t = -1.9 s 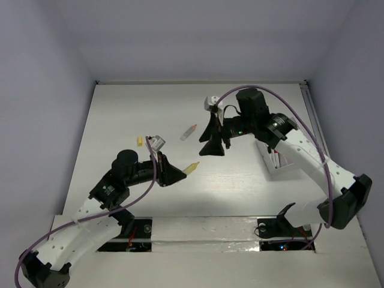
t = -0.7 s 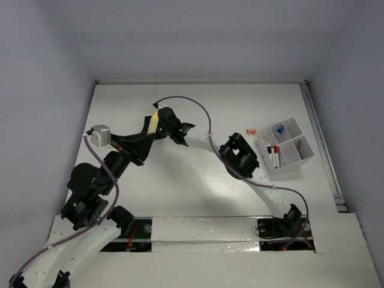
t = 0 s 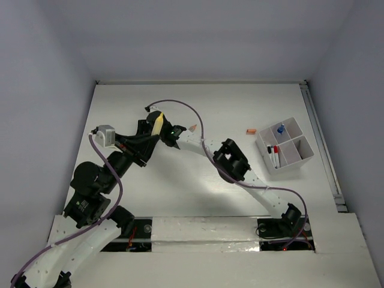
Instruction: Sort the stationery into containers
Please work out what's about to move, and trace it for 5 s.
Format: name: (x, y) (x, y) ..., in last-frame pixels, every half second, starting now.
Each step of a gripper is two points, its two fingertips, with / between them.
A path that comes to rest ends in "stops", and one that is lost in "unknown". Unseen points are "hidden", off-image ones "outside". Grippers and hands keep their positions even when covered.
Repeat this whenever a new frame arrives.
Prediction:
yellow highlighter: (157, 126) (157, 127) (162, 126) (179, 127) (187, 127) (190, 128) (192, 128) (191, 127) (191, 127) (195, 128) (200, 131)
yellow highlighter cap: hidden hidden (158, 153) (188, 119) (200, 101) (203, 99) (201, 102) (195, 108) (195, 110) (202, 113) (200, 113)
robot's left gripper: (157, 133)/(159, 134) (157, 133)/(159, 134) (160, 133)/(162, 133) (179, 133)/(180, 133) (187, 132)/(187, 133) (190, 131)/(190, 132) (189, 131)/(190, 132) (188, 130)/(189, 131) (189, 129)/(189, 130) (191, 130)/(192, 132) (202, 135)/(203, 136)
robot's right gripper: (134, 141)/(142, 140) (136, 141)/(141, 141) (150, 149)/(151, 148) (195, 106)/(196, 106) (202, 97)/(202, 96) (206, 93)/(206, 92) (200, 98)/(200, 98) (197, 103)/(197, 102) (194, 108)/(194, 107) (202, 112)/(201, 111) (200, 112)/(199, 111)

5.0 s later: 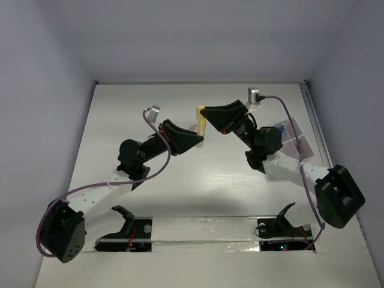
yellow highlighter: (200, 131) (200, 131) (197, 137) (197, 148) (198, 152) (194, 136) (185, 127) (185, 138) (189, 147) (193, 149) (210, 127)
yellow highlighter cap: (200, 113) (194, 117) (190, 124) (195, 134) (198, 139) (196, 122) (186, 113) (185, 124) (189, 132) (192, 135) (214, 114)
robot's left gripper: (202, 135)/(203, 136) (204, 135)/(204, 136) (200, 140)/(201, 141) (200, 151)/(201, 152) (199, 155)/(200, 156) (195, 150)/(196, 151) (184, 120)/(185, 122) (187, 144)/(187, 146) (191, 150)/(191, 152) (195, 154)/(195, 155) (182, 142)/(189, 155)
robot's right gripper: (200, 112)/(199, 111) (192, 116)/(192, 115) (189, 123)/(190, 122) (194, 136)/(194, 135) (197, 141)/(198, 140) (199, 144)/(199, 143) (203, 189)/(203, 188) (204, 152)/(208, 138) (189, 142)/(192, 132) (188, 141)/(189, 137) (208, 117)/(210, 116)

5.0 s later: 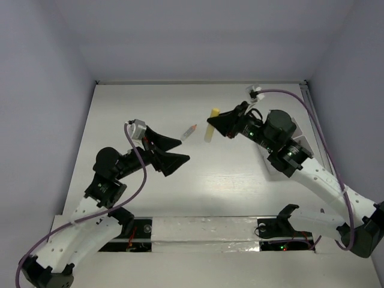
yellow highlighter: (211, 127) hidden hidden hidden hidden hidden hidden (285, 155) (285, 155) hidden hidden
yellow highlighter cap: (214, 114) hidden hidden hidden hidden hidden hidden (283, 149) (283, 149) hidden (283, 149)
orange highlighter with grey barrel: (188, 133) (188, 133) (188, 133) (188, 133) (188, 133) (188, 133) hidden hidden (190, 129) (200, 134) (200, 134)
robot's left gripper: (181, 142)/(189, 155) (165, 144)/(180, 160) (161, 149)/(176, 166) (160, 149)/(175, 166) (159, 148)/(175, 165) (152, 142)/(171, 154) (151, 141)/(171, 151) (152, 141)/(171, 152) (159, 144)/(177, 153) (179, 153)/(189, 154) (194, 143)/(199, 144)
robot's right gripper: (208, 117)/(210, 116) (280, 124)/(283, 126) (297, 136)/(300, 138) (296, 141)/(299, 142) (290, 128)/(301, 133) (212, 124)/(216, 125) (184, 134)/(196, 135) (182, 127)/(191, 128) (186, 126)/(188, 126) (198, 128)/(201, 128) (198, 130)/(201, 130)

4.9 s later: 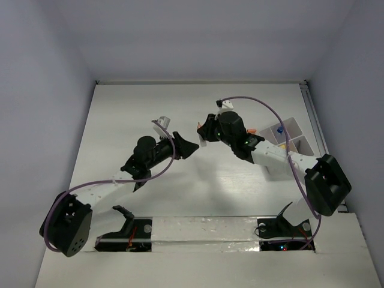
orange highlighter with grey barrel: (201, 134) (198, 134) (198, 134) (197, 131) (196, 132) (197, 139) (200, 145) (202, 147) stops
robot's left gripper: (191, 144)/(198, 145) (198, 141)/(202, 142) (198, 139)/(203, 140) (199, 139)/(201, 139) (199, 139)/(200, 139) (197, 146)/(198, 146) (201, 153)/(203, 154) (203, 154)/(205, 155) stops
robot's right gripper: (198, 129)/(201, 129) (194, 130)/(197, 129) (194, 130)/(197, 130) (194, 128)/(197, 128) (196, 128)/(204, 127) (236, 129)/(240, 130) (238, 132)/(247, 140) (248, 131)/(255, 140) (248, 124)/(255, 133) (255, 127)/(259, 132) (252, 126)/(256, 130)

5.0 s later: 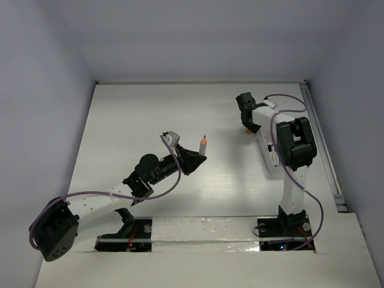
orange highlighter with grey barrel: (203, 148) (202, 148) (202, 148) (202, 148) (207, 149) (214, 145) (217, 143) (217, 142) (217, 142) (219, 140) (219, 139)
orange highlighter cap: (251, 131) (248, 131) (246, 131) (243, 132) (235, 119) (225, 115) (222, 118) (220, 123) stops
robot's left gripper: (204, 155)/(205, 156) (203, 154)/(205, 155) (203, 155)/(205, 156) (203, 155)/(205, 156) (206, 157)/(208, 159) (217, 152)/(218, 153) (220, 149)/(221, 150) (219, 148)/(220, 149) (219, 148)/(220, 149) (220, 146)/(221, 147) (222, 143)/(223, 145)
robot's right gripper: (252, 126)/(256, 130) (243, 123)/(251, 129) (243, 125)/(249, 130) (244, 127)/(246, 128) (232, 115)/(234, 116) (223, 109)/(225, 109) (219, 110)/(220, 109) (218, 117)/(219, 116) (217, 123)/(217, 122) stops

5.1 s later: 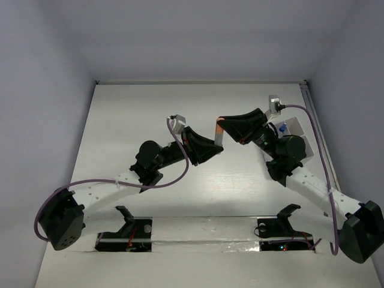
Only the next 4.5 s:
orange highlighter with grey barrel: (219, 139) (219, 142) (222, 142) (223, 140) hidden hidden hidden hidden (286, 156) (287, 156)
orange highlighter cap: (220, 125) (222, 129) (226, 130) (227, 129) hidden hidden hidden hidden (285, 150) (286, 151)
robot's left gripper: (221, 143)/(222, 145) (220, 147)/(221, 148) (220, 146)/(220, 147) (197, 138)/(207, 149) (185, 147)/(199, 159) (183, 148)/(198, 159) (183, 148)/(198, 159) (182, 148)/(197, 158) (169, 144)/(184, 151) (115, 125)/(131, 132)
robot's right gripper: (217, 123)/(217, 121) (219, 128)/(219, 126) (224, 127)/(225, 126) (232, 119)/(234, 119) (292, 126)/(295, 128) (303, 124)/(306, 125) (297, 134)/(300, 135) (290, 134)/(305, 141) (279, 113)/(299, 121) (276, 121)/(293, 114)

